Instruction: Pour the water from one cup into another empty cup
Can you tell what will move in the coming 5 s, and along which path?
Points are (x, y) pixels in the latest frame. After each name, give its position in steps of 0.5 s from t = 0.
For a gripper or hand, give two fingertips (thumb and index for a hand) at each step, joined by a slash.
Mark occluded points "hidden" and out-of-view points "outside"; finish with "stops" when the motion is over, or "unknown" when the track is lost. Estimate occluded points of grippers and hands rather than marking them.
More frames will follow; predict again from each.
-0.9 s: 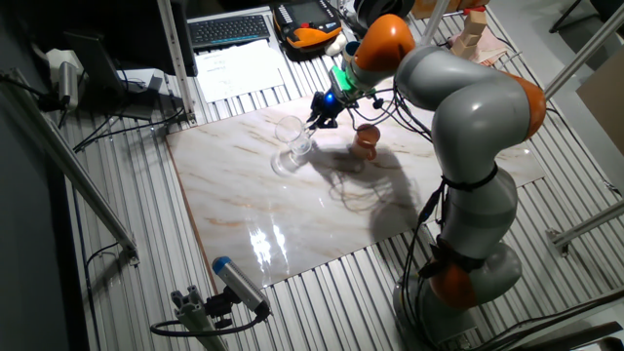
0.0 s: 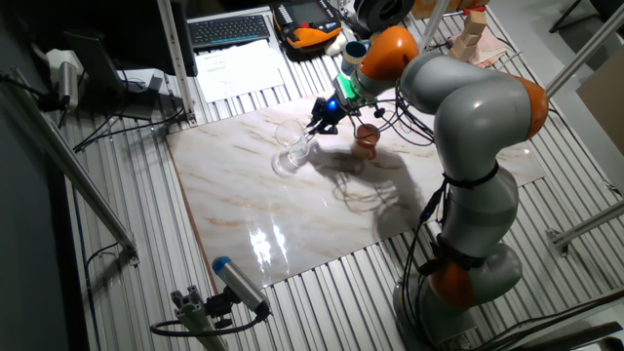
gripper: (308, 128)/(310, 132) (308, 130)/(310, 135) (308, 132)/(309, 137) (307, 133)/(309, 138) (307, 131)/(310, 139) (308, 126)/(312, 143) (310, 118)/(318, 141) (314, 108)/(322, 128) (316, 108)/(323, 117) (319, 112)/(320, 112) (322, 112)/(322, 112)

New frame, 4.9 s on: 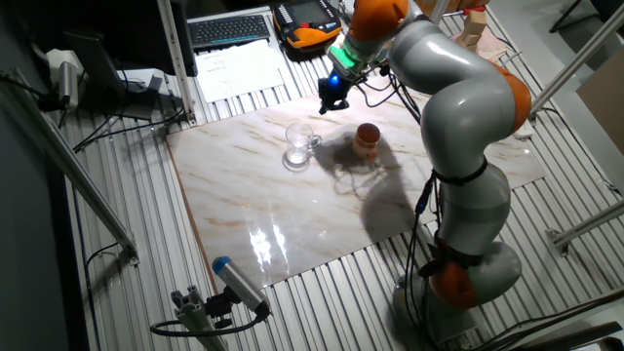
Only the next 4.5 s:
human hand: outside outside outside (220, 8)/(226, 11) (205, 11)/(213, 14) (203, 10)/(209, 13) (200, 9)/(205, 13) (200, 9)/(209, 13) (216, 19)/(226, 21) (225, 24)/(234, 26)
gripper: (321, 112)/(321, 112) (323, 113)/(323, 113) (326, 112)/(326, 112) (327, 112)/(327, 112) (326, 113)/(326, 113) (331, 115)/(331, 115) (335, 117)/(335, 117) stops

